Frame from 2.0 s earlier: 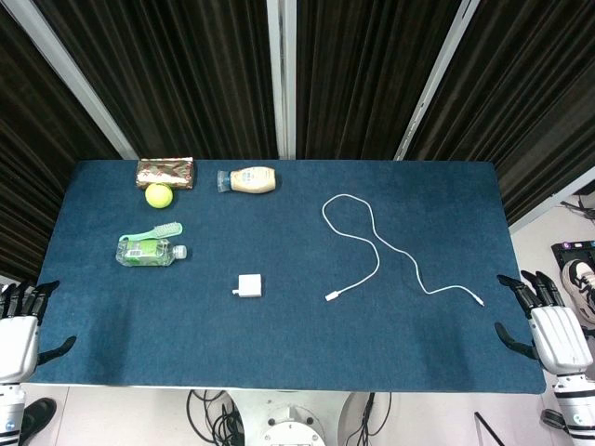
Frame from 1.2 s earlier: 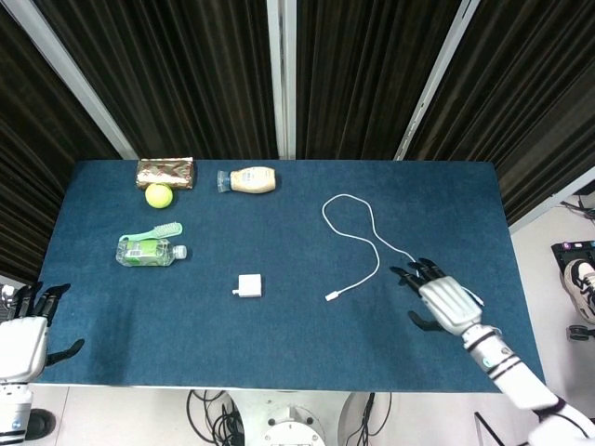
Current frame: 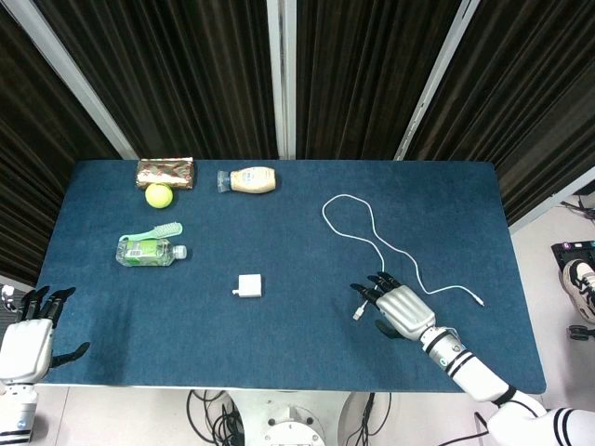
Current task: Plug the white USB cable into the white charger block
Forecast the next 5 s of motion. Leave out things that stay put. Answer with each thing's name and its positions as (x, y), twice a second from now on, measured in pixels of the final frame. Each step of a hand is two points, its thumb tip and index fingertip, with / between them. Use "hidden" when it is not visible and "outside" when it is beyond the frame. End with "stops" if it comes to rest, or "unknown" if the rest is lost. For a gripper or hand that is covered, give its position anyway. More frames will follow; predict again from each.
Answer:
white USB cable: (388, 248) (388, 248) (388, 248) (388, 248) (388, 248) (388, 248) (390, 247) (393, 242) (396, 242) stops
left robot hand: (89, 343)/(75, 288) (88, 344)/(74, 289) (88, 345)/(75, 290) (89, 347)/(75, 292) (90, 347)/(76, 292) (98, 343)/(88, 286) (116, 331)/(117, 273) (200, 316)/(223, 267) (232, 306)/(249, 265) (244, 309)/(261, 276) (245, 303)/(260, 273)
right robot hand: (376, 321)/(351, 285) (368, 309)/(354, 297) (361, 311)/(347, 303) (360, 311)/(346, 303) (359, 311)/(346, 303) (362, 306)/(349, 298) (368, 296)/(358, 286) (382, 275)/(376, 263) (397, 269)/(391, 257) (404, 271)/(399, 259) (407, 271)/(402, 259)

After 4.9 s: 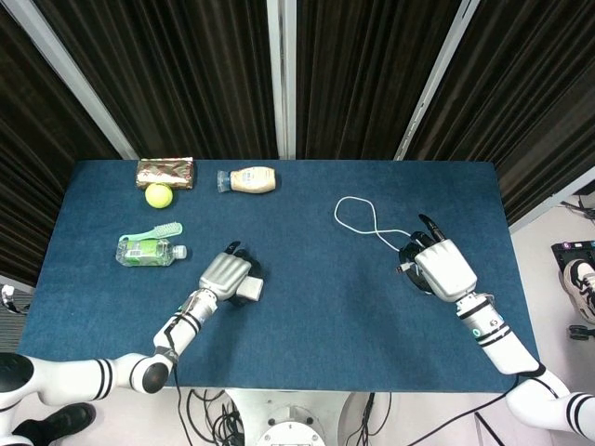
white USB cable: (400, 242) (400, 243) (394, 244) (387, 243) (381, 241) stops
white charger block: (249, 288) (250, 289) (252, 284) (260, 273) (268, 267) (275, 268) (278, 269) stops
left robot hand: (244, 303)/(260, 273) (247, 303)/(260, 273) (253, 298)/(259, 268) (263, 288)/(263, 255) (271, 283)/(269, 249) (277, 284)/(277, 249) (279, 285)/(279, 251) stops
right robot hand: (406, 271)/(402, 259) (408, 272)/(402, 260) (386, 277)/(380, 265) (343, 274)/(339, 261) (313, 271)/(309, 258) (302, 269)/(297, 256) (300, 269)/(295, 256) (300, 270)/(295, 256) stops

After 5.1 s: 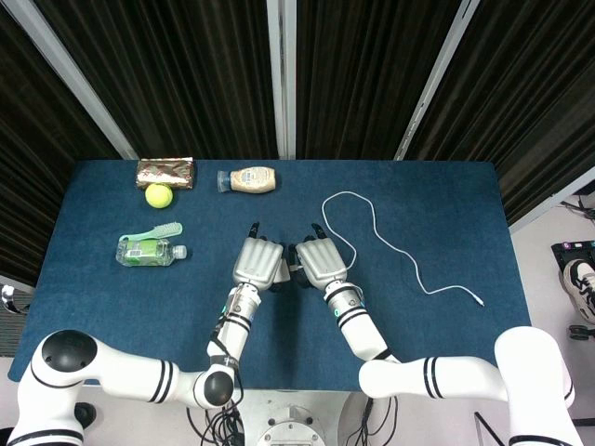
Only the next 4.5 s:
white charger block: (279, 271) (279, 272) (280, 272) (280, 272) (278, 273) (277, 274) (276, 273) (258, 276) stops
left robot hand: (280, 287)/(284, 253) (280, 287)/(284, 253) (281, 288)/(284, 254) (281, 289)/(284, 254) (280, 289)/(284, 254) (280, 290)/(284, 255) (278, 289)/(281, 255) (259, 293)/(265, 256) (232, 272)/(239, 221) (97, 296)/(82, 249)
right robot hand: (296, 272)/(291, 258) (295, 274)/(291, 260) (298, 275)/(293, 261) (301, 274)/(297, 261) (301, 275)/(297, 262) (300, 276)/(295, 261) (308, 280)/(297, 256) (357, 269)/(345, 234) (414, 267)/(407, 229) (522, 303)/(524, 264)

